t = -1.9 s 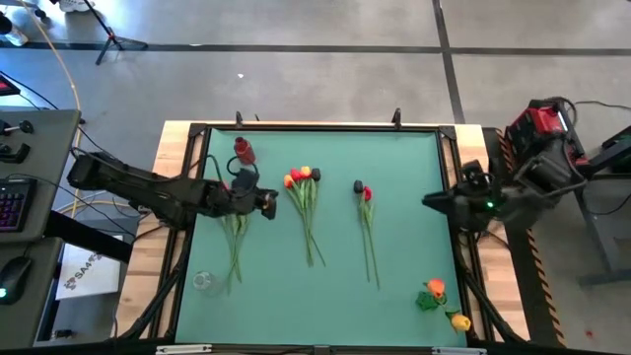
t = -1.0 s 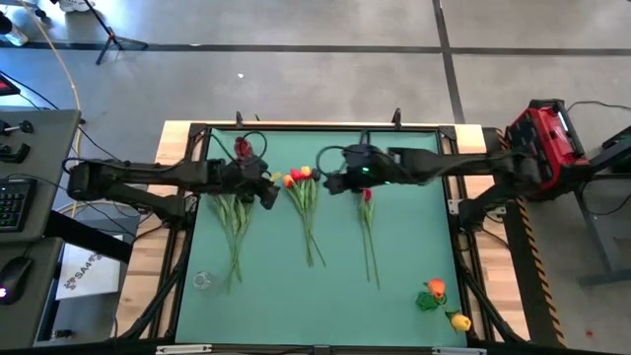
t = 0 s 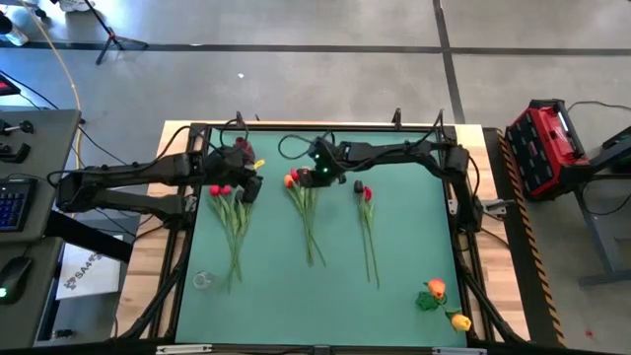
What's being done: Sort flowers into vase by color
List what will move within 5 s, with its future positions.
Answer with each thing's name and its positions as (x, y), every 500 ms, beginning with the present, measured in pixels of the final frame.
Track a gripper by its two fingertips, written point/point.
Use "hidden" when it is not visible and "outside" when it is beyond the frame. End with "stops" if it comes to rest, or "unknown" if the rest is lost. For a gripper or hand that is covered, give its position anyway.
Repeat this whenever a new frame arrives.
orange tulip: (308, 203) (308, 203) (308, 202) (307, 201) (307, 199) (298, 183) (303, 157) (333, 153) (380, 172) (427, 191) (443, 221)
robot's left gripper: (256, 173)/(261, 177) (256, 174)/(261, 179) (256, 173)/(259, 179) (255, 174)/(259, 180) (256, 174)/(259, 181) (258, 181)/(261, 187) (257, 183)/(260, 189) (262, 183)/(265, 190) (283, 182)/(285, 189) (298, 206)/(300, 212) (315, 211)/(315, 217)
robot's right gripper: (306, 187)/(309, 187) (301, 189)/(304, 188) (306, 177)/(309, 177) (308, 184)/(311, 184) (307, 181)/(308, 181) (294, 168)/(294, 168) (297, 139)/(297, 139) (331, 130)/(331, 130) (390, 147)/(390, 147) (431, 188)/(431, 188) (449, 257)/(449, 257)

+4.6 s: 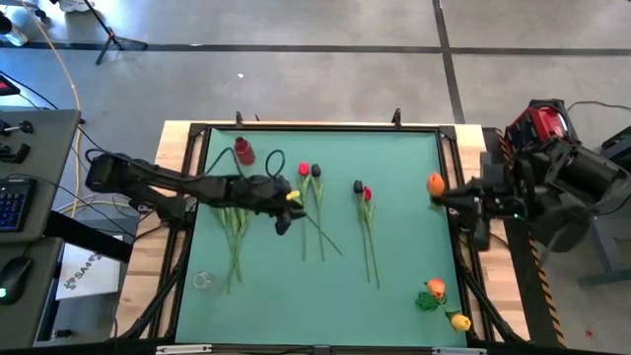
orange tulip: (437, 194) (445, 228) (452, 261) (456, 290) (442, 302) stops
robot's left gripper: (304, 210)/(306, 216) (315, 211)/(316, 217) (317, 209)/(317, 215) (316, 210)/(317, 216) (316, 211)/(316, 217) (315, 210)/(316, 215) (315, 208)/(317, 213) (316, 202)/(317, 208) (315, 204)/(316, 210) (316, 200)/(317, 206) (315, 198)/(317, 203)
robot's right gripper: (434, 200)/(434, 200) (448, 266)/(448, 266) (453, 283)/(453, 283) (452, 288)/(452, 288) (452, 294)/(451, 285) (473, 287)/(470, 276) (454, 273)/(451, 263) (440, 287)/(436, 279) (427, 316)/(424, 308) (446, 325)/(443, 317) (439, 302)/(437, 295)

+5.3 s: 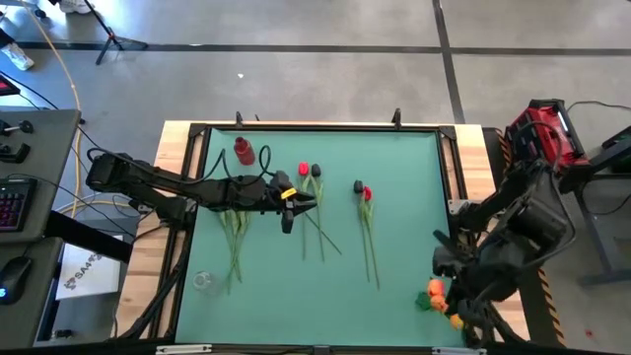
robot's left gripper: (314, 199)/(316, 205) (314, 199)/(316, 205) (314, 200)/(316, 205) (312, 202)/(313, 207) (297, 183)/(300, 186) (284, 193)/(287, 196) (260, 181)/(263, 185) (245, 194)/(248, 197) (245, 195)/(248, 198) (247, 191)/(251, 194) (251, 192)/(254, 195)
robot's right gripper: (449, 312)/(448, 304) (445, 307)/(445, 300) (448, 309)/(449, 302) (459, 308)/(459, 302) (365, 204)/(368, 200) (316, 191)/(321, 187) (278, 203)/(283, 199) (266, 206)/(271, 203) (278, 200)/(282, 198) (294, 190)/(299, 187) (292, 191)/(296, 188)

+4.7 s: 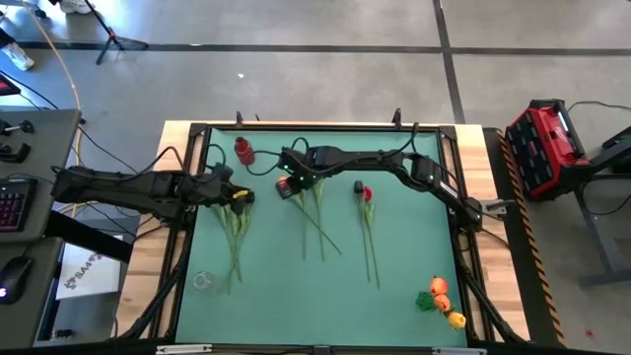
orange tulip: (303, 207) (304, 209) (305, 212) (307, 214) (303, 213) (300, 212) (290, 187) (308, 150) (359, 163) (427, 182) (447, 229)
red tulip: (304, 198) (305, 201) (306, 203) (308, 205) (305, 203) (303, 201) (319, 202) stops
robot's left gripper: (249, 191)/(253, 194) (251, 192)/(254, 194) (251, 190)/(254, 192) (251, 190)/(254, 192) (251, 190)/(254, 192) (250, 189)/(254, 191) (251, 190)/(255, 192) (252, 198)/(255, 201) (253, 201)/(256, 205) (267, 201)/(270, 204) (292, 211)/(295, 213)
robot's right gripper: (292, 189)/(296, 187) (286, 190)/(290, 187) (287, 199)/(291, 196) (288, 192)/(292, 189) (291, 201)/(295, 197) (290, 203)/(290, 203) (273, 168)/(273, 168) (295, 130)/(295, 130) (350, 145)/(350, 145) (421, 177)/(421, 177) (447, 234)/(447, 234)

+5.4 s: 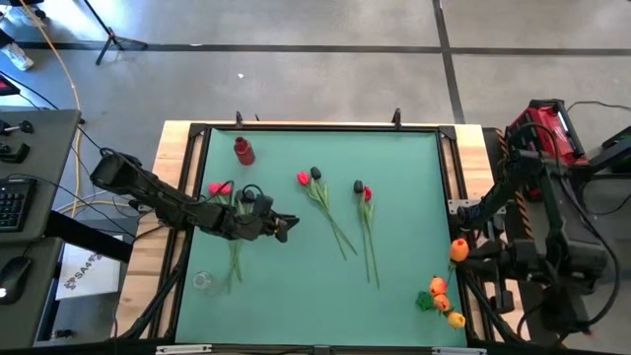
orange tulip: (456, 256) (446, 269) (450, 286) (452, 291) stops
robot's left gripper: (296, 218)/(299, 220) (298, 208)/(302, 211) (301, 204)/(304, 206) (302, 206)/(305, 209) (302, 206)/(305, 209) (296, 203)/(299, 205) (273, 194)/(277, 195) (273, 177)/(276, 178) (286, 184)/(288, 184) (281, 192)/(282, 193) (278, 198)/(279, 199)
robot's right gripper: (450, 256)/(450, 256) (441, 270)/(441, 270) (447, 289)/(447, 289) (450, 295)/(449, 289) (474, 301)/(470, 289) (465, 257)/(460, 251) (448, 212)/(445, 206) (410, 205)/(412, 201) (358, 199)/(364, 195) (363, 199)/(370, 196) (364, 210)/(371, 208)

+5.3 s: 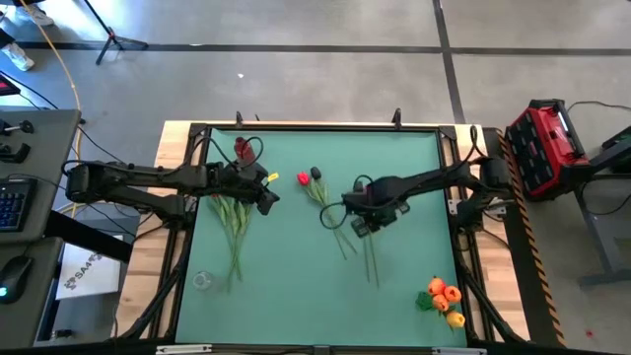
red tulip: (370, 224) (366, 224) (365, 223) (363, 216) (360, 209) (341, 195) (321, 182) stops
black tulip: (362, 218) (359, 219) (359, 219) (352, 222) (345, 224) stops
robot's left gripper: (277, 198)/(278, 199) (277, 194)/(279, 195) (277, 192)/(278, 192) (277, 191)/(278, 192) (284, 188)/(285, 189) (296, 159)/(297, 162) (296, 157)/(296, 163) (310, 153)/(310, 160) (314, 160)/(313, 165) (314, 163)/(314, 163) (302, 161)/(302, 161)
robot's right gripper: (376, 227)/(381, 224) (368, 241)/(373, 239) (365, 236)/(372, 233) (367, 234)/(372, 231) (364, 221)/(364, 221) (335, 189)/(335, 188) (321, 184)/(321, 184) (319, 185)/(319, 185) (320, 186)/(320, 186) (320, 187)/(320, 187) (326, 186)/(326, 186)

